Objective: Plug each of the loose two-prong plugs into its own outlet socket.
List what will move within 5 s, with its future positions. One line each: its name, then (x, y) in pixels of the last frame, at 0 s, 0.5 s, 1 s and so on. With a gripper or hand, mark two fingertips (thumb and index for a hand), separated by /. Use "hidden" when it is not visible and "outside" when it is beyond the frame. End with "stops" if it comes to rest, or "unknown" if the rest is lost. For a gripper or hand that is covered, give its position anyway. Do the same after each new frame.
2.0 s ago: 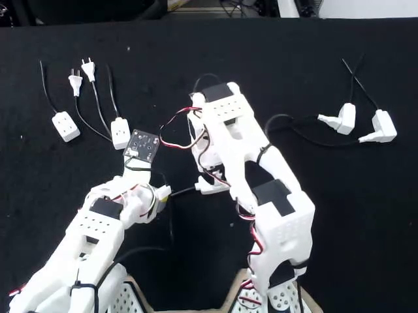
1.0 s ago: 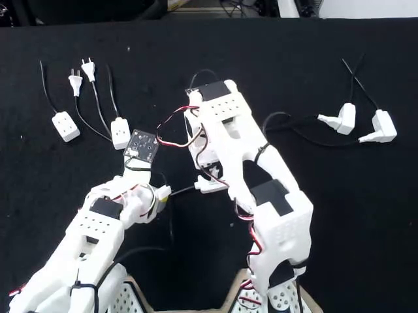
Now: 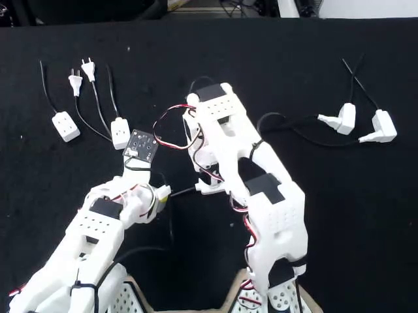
right gripper: (210, 179)/(218, 176) (210, 180)/(218, 176) (210, 180)/(218, 177) (210, 177)/(219, 174) (212, 164)/(222, 158) (214, 150)/(225, 143) (224, 141)/(236, 132) (261, 143)/(274, 132) (277, 144)/(289, 135) (263, 164)/(271, 154) (258, 172)/(264, 161)

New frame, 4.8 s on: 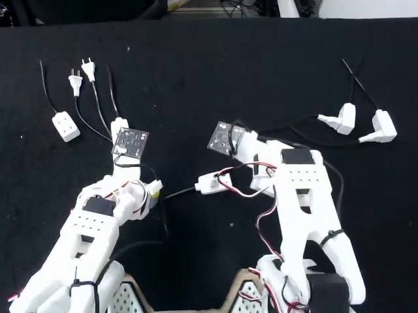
white outlet socket with black cord: (214, 183) (214, 183) (214, 183) (214, 183) (214, 183) (213, 183) (210, 183) (225, 175) hidden hidden hidden
left gripper: (143, 197)/(136, 196) (143, 197)/(136, 196) (143, 197)/(136, 196) (143, 197)/(136, 196) (138, 195)/(130, 194) (128, 192)/(121, 192) (126, 191)/(119, 191) (126, 191)/(119, 191) (126, 191)/(119, 191) (126, 189)/(119, 189) (125, 187)/(118, 187)
right gripper: (256, 178)/(261, 166) (260, 164)/(268, 153) (265, 150)/(275, 140) (249, 160)/(258, 146) (223, 188)/(228, 168) (214, 193)/(215, 173) (210, 194)/(210, 173) (222, 185)/(228, 166) (276, 151)/(294, 145) (278, 146)/(296, 142) (280, 142)/(298, 139)

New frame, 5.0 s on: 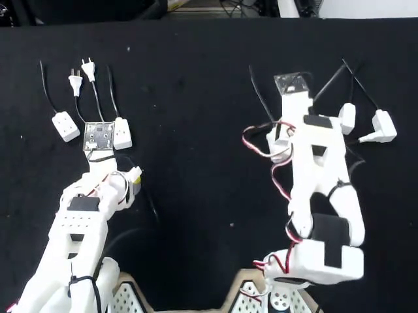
right gripper: (280, 142)/(298, 139) (293, 118)/(311, 116) (306, 108)/(325, 108) (321, 109)/(339, 110) (311, 94)/(329, 93) (302, 102)/(320, 101) (295, 107)/(318, 107) (287, 109)/(312, 109) (275, 114)/(299, 113) (263, 118)/(286, 116) (226, 140)/(246, 135)
human hand: outside outside outside outside (365, 299)/(393, 305) (350, 301)/(382, 303) (352, 295)/(387, 297) outside outside outside outside

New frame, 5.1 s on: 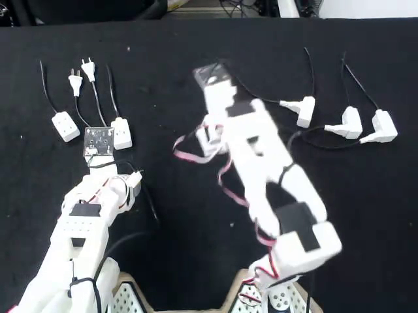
white outlet socket with black cord: (121, 134) (121, 134) (121, 134) (121, 134) (124, 133) (129, 132) (131, 137) (114, 157) (99, 180) (112, 196) (113, 196)
left gripper: (125, 188)/(118, 188) (113, 180)/(106, 181) (84, 160)/(76, 162) (106, 138)/(95, 139) (124, 133)/(109, 133) (139, 136)/(120, 134) (141, 139)/(121, 137) (123, 159)/(103, 158) (108, 182)/(88, 181) (117, 197)/(95, 195) (97, 192)/(70, 190)
right gripper: (215, 147)/(234, 140) (212, 168)/(230, 161) (213, 171)/(231, 164) (213, 171)/(231, 164) (213, 171)/(231, 164) (213, 171)/(231, 164) (213, 171)/(231, 164) (213, 171)/(231, 164) (214, 171)/(232, 164) (218, 169)/(236, 162) (220, 168)/(238, 162)

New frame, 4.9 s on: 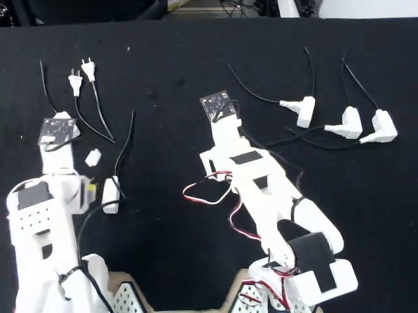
white outlet socket with black cord: (111, 196) (123, 196) (127, 196) (132, 195) (147, 193) (153, 193) (155, 193) (153, 196) (153, 201) (165, 201) (177, 201)
left gripper: (92, 192)/(65, 190) (117, 195)/(87, 191) (117, 197)/(86, 191) (114, 197)/(86, 192) (130, 195)/(113, 191) (136, 194)/(124, 190) (140, 194)/(132, 192) (135, 196)/(129, 194) (131, 201)/(123, 198) (140, 198)/(132, 194) (140, 178)/(132, 175)
right gripper: (218, 169)/(236, 162) (227, 167)/(245, 161) (231, 165)/(249, 161) (234, 164)/(253, 161) (239, 163)/(258, 161) (239, 163)/(258, 161) (239, 163)/(258, 161) (239, 163)/(258, 161) (240, 163)/(259, 161) (243, 163)/(262, 161) (251, 162)/(270, 162)

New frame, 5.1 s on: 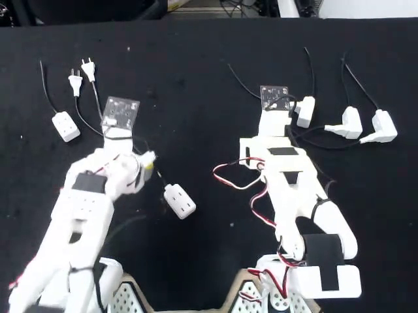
white outlet socket with black cord: (180, 201) (180, 201) (175, 204) (169, 206) (165, 206) (160, 207) (163, 190) (161, 185) stops
left gripper: (140, 173)/(133, 171) (154, 160)/(130, 164) (142, 165)/(115, 183) (136, 180)/(111, 196) (142, 196)/(119, 198) (148, 211)/(126, 200) (158, 200)/(139, 193) (140, 188)/(114, 187) (102, 156)/(82, 160) (93, 139)/(78, 143) (103, 131)/(86, 136)

